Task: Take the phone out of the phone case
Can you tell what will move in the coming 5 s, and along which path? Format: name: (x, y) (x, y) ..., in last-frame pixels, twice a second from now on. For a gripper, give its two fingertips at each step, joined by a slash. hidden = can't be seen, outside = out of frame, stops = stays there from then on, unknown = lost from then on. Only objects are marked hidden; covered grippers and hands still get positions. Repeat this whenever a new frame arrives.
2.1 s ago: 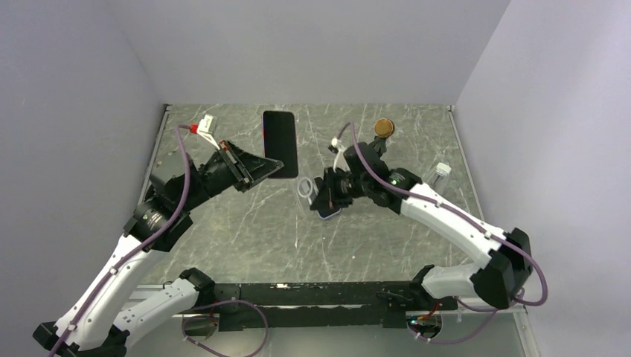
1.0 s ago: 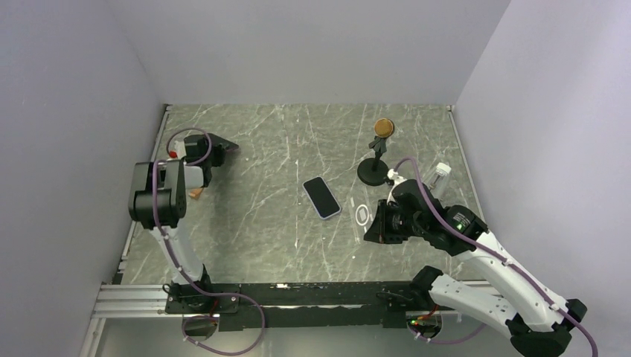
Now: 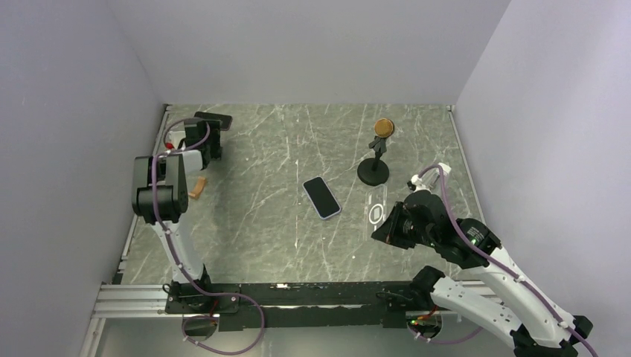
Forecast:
clear case with white ring: (377, 212) (346, 235) (301, 248) (271, 252) stops
black phone with blue rim: (321, 197) (321, 197) (321, 197) (321, 197) (321, 197) (321, 198) (318, 200) (300, 182) (289, 170) stops
lavender phone case: (321, 197) (321, 197) (321, 197) (321, 197) (321, 197) (321, 198) (318, 200) (300, 182) (289, 170) stops
robot's left gripper: (221, 146)/(220, 122) (245, 163)/(262, 148) (226, 201)/(247, 192) (226, 205)/(247, 194) (231, 203)/(250, 192) (234, 211)/(252, 199) (239, 210)/(255, 197) (270, 214)/(282, 206) (289, 198)/(303, 194) (288, 193)/(295, 191) (292, 192)/(294, 191)
robot's right gripper: (375, 235)/(377, 235) (356, 257)/(358, 258) (303, 261)/(305, 261) (281, 268)/(298, 262) (314, 214)/(339, 202) (310, 207)/(332, 195) (310, 204)/(328, 198) (291, 182)/(309, 184) (281, 166)/(298, 173) (285, 168)/(302, 175) (286, 169)/(304, 176)

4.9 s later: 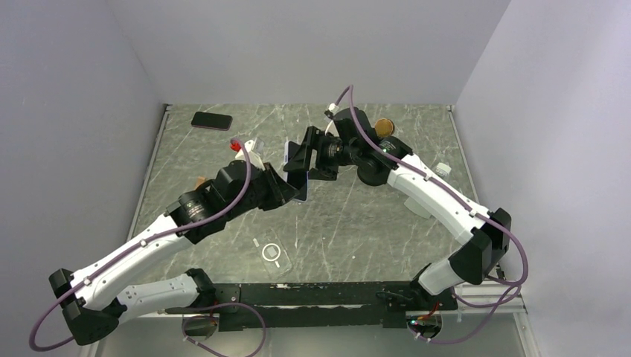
black phone with blue rim: (296, 172) (275, 175) (280, 172) (296, 161) (302, 154) (307, 149) (310, 147) (312, 147) (317, 145) (321, 145) (323, 146)
lavender phone case: (296, 172) (275, 175) (280, 172) (296, 161) (302, 154) (307, 149) (310, 147) (312, 147) (317, 145) (321, 145) (323, 146)
robot's left gripper: (293, 191)/(296, 190) (273, 198)/(275, 197) (277, 195)/(279, 195) (292, 182)/(292, 182) (298, 180)/(297, 180) (257, 178)/(267, 177) (283, 172)/(289, 178) (299, 176)/(298, 178) (306, 175)/(304, 179) (312, 174)/(310, 179) (314, 178)/(312, 184)
robot's right gripper: (287, 169)/(305, 176) (283, 160)/(308, 164) (300, 149)/(316, 153) (298, 143)/(304, 146) (303, 136)/(303, 137) (311, 132)/(312, 133) (313, 126)/(313, 127) (314, 128)/(314, 129) (318, 125)/(317, 126) stops

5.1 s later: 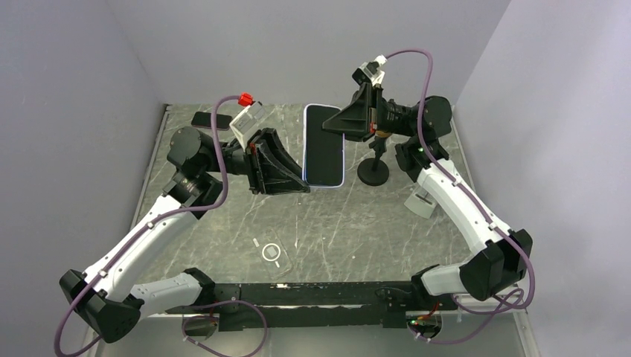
black phone with blue rim: (323, 146) (321, 141) (308, 152) (304, 153) (303, 155) (298, 146) (291, 139) (281, 141) (300, 137) stops
lavender phone case: (323, 146) (321, 141) (308, 152) (304, 153) (303, 155) (298, 146) (291, 139) (281, 143) (300, 138) stops
robot's left gripper: (314, 180)/(311, 185) (312, 177)/(312, 180) (298, 186)/(298, 189) (297, 186)/(298, 188) (304, 192)/(307, 192) (311, 182)/(311, 182) (281, 160)/(282, 160) (267, 161)/(271, 162) (251, 172)/(265, 173) (286, 165)/(284, 163) (290, 168)/(287, 163)
robot's right gripper: (322, 125)/(320, 127) (316, 121)/(315, 122) (302, 129)/(301, 131) (296, 127)/(295, 128) (289, 132)/(289, 133) (293, 131)/(293, 132) (288, 118)/(287, 120) (277, 119)/(276, 123) (291, 117)/(291, 120) (294, 118)/(294, 121) (298, 115)/(298, 118)

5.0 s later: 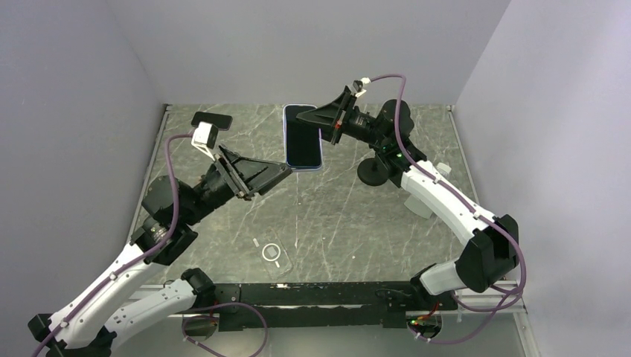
black phone with blue rim: (303, 137) (300, 138) (293, 136) (290, 136) (288, 139) (285, 150) (282, 151) (269, 141) (250, 164) (238, 183) (228, 173)
lavender phone case: (303, 138) (300, 139) (293, 137) (290, 137) (288, 139) (285, 151) (288, 166) (300, 222) (310, 234) stops
robot's left gripper: (290, 168)/(287, 164) (294, 168)/(293, 163) (285, 163)/(285, 159) (281, 163)/(282, 159) (280, 163)/(280, 160) (273, 156)/(272, 152) (284, 151)/(284, 150) (266, 137)/(266, 136) (249, 162)/(249, 162) (238, 181)/(239, 181) (223, 174)/(223, 173)
robot's right gripper: (298, 115)/(298, 118) (295, 117)/(295, 120) (290, 116)/(291, 119) (290, 116)/(291, 118) (288, 117)/(290, 119) (279, 133)/(280, 135) (278, 133)/(279, 136) (297, 168)/(303, 174) (310, 218)/(329, 217) (315, 236)/(331, 231) (320, 223)/(337, 216)

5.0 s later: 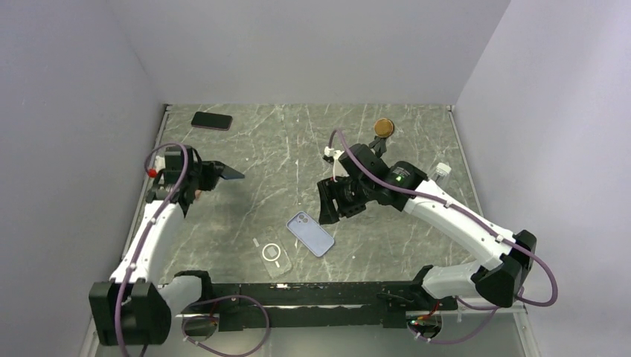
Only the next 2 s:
black phone with blue rim: (227, 172) (210, 150) (209, 143) (208, 140) (208, 137)
robot's left gripper: (219, 170)/(219, 169) (203, 147)/(203, 146) (202, 132)/(202, 130) (203, 144)/(204, 128) (198, 144)/(205, 119)
robot's right gripper: (321, 221)/(337, 214) (323, 176)/(342, 165) (342, 149)/(364, 142) (344, 149)/(366, 143) (351, 153)/(379, 150)

